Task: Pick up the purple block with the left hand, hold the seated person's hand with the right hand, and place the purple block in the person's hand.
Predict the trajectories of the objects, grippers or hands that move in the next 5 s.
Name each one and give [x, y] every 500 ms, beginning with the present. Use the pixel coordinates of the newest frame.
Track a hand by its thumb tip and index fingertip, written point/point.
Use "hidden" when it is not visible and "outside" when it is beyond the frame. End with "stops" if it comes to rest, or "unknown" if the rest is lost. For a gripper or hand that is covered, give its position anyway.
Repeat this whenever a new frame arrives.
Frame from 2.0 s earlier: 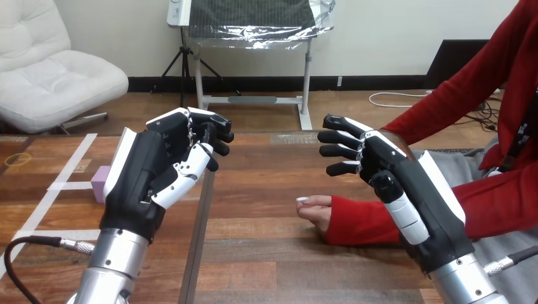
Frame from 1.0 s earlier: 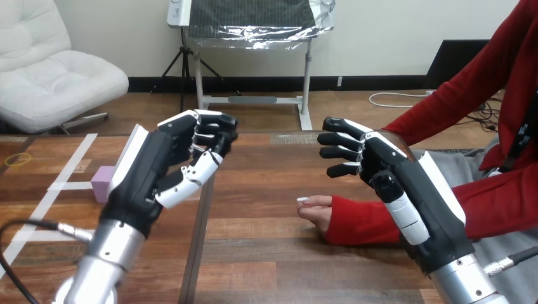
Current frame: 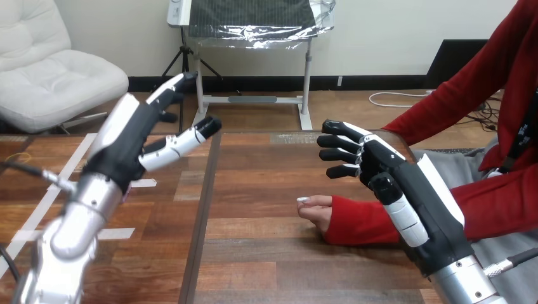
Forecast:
left robot hand: [219, 123]/[196, 75] [215, 118]/[192, 76] [203, 140]/[181, 98] [190, 162]/[169, 121] [178, 179]/[158, 138] [169, 175]/[148, 136] [166, 167]/[142, 130] [162, 165]/[138, 128] [157, 166]/[132, 128] [156, 168]/[125, 131] [161, 173]/[128, 138]
right robot hand: [378, 179]/[323, 127] [378, 179]/[322, 127] [382, 181]/[321, 126] [385, 184]/[321, 126] [389, 186]/[320, 125] [390, 187]/[319, 126] [390, 187]/[319, 127] [390, 187]/[319, 127] [389, 189]/[318, 127] stops

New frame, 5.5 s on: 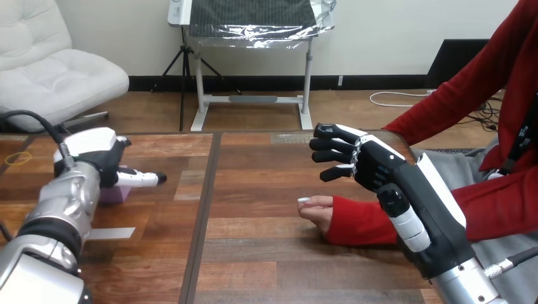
left robot hand: [166, 178]/[131, 144] [167, 181]/[132, 148] [168, 185]/[133, 151] [169, 188]/[134, 155] [169, 192]/[133, 160] [167, 192]/[131, 168] [165, 183]/[130, 171] [164, 178]/[132, 173] [163, 177]/[134, 172] [161, 175]/[132, 165] [161, 166]/[134, 158]

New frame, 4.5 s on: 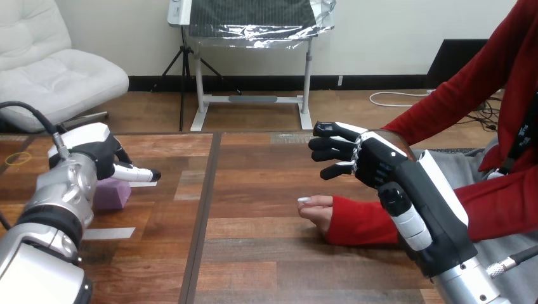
left robot hand: [161, 175]/[132, 165] [161, 166]/[134, 158] [165, 150]/[142, 140] [164, 137]/[142, 124] [158, 125]/[131, 100] [155, 135]/[125, 92] [159, 148]/[129, 102] [153, 176]/[127, 127] [139, 202]/[121, 149] [131, 211]/[123, 154] [128, 213]/[128, 153]

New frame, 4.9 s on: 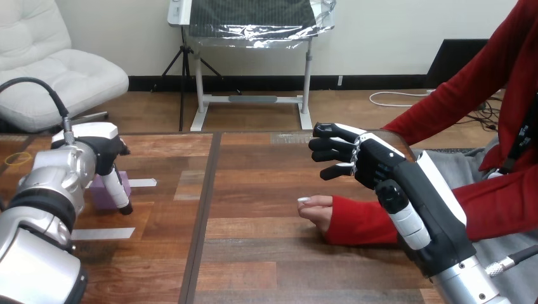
purple block: [110, 190] [110, 190] [110, 190] [110, 190] [110, 190] [110, 190] [110, 190] [110, 190] [111, 191] [110, 201] [111, 212]
left robot hand: [129, 212]/[129, 153] [124, 216]/[128, 155] [123, 218]/[128, 154] [123, 218]/[129, 155] [124, 219]/[130, 159] [125, 219]/[130, 165] [126, 218]/[131, 167] [129, 216]/[134, 169] [136, 214]/[138, 170] [140, 208]/[138, 167] [147, 208]/[142, 172]

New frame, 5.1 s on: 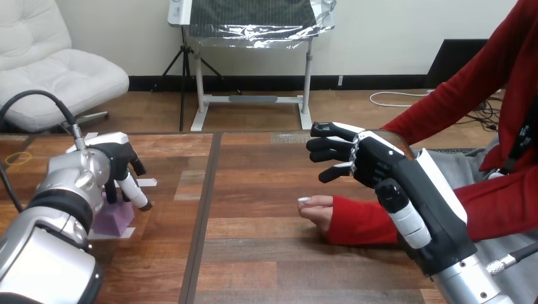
left robot hand: [149, 208]/[143, 173] [156, 210]/[150, 176] [161, 202]/[156, 169] [157, 185]/[149, 148] [154, 167]/[143, 127] [150, 157]/[137, 113] [136, 174]/[124, 112] [116, 206]/[113, 143] [113, 219]/[115, 155] [112, 225]/[117, 160] [110, 227]/[114, 160]

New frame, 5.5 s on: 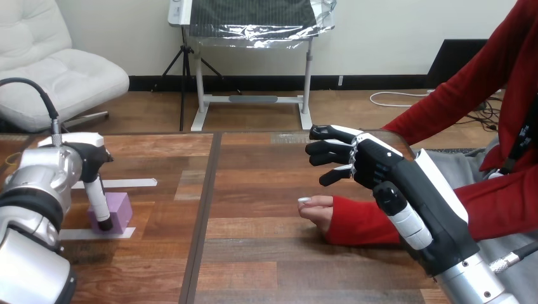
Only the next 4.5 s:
purple block: [110, 213] [110, 213] [110, 213] [110, 213] [110, 213] [110, 213] [114, 217] [119, 222] [120, 225] [122, 227]
left robot hand: [107, 229]/[111, 160] [111, 231]/[116, 165] [119, 233]/[124, 170] [123, 233]/[127, 176] [124, 231]/[128, 180] [126, 232]/[128, 183] [130, 234]/[130, 188] [134, 237]/[134, 192] [136, 245]/[134, 196] [136, 249]/[136, 198]

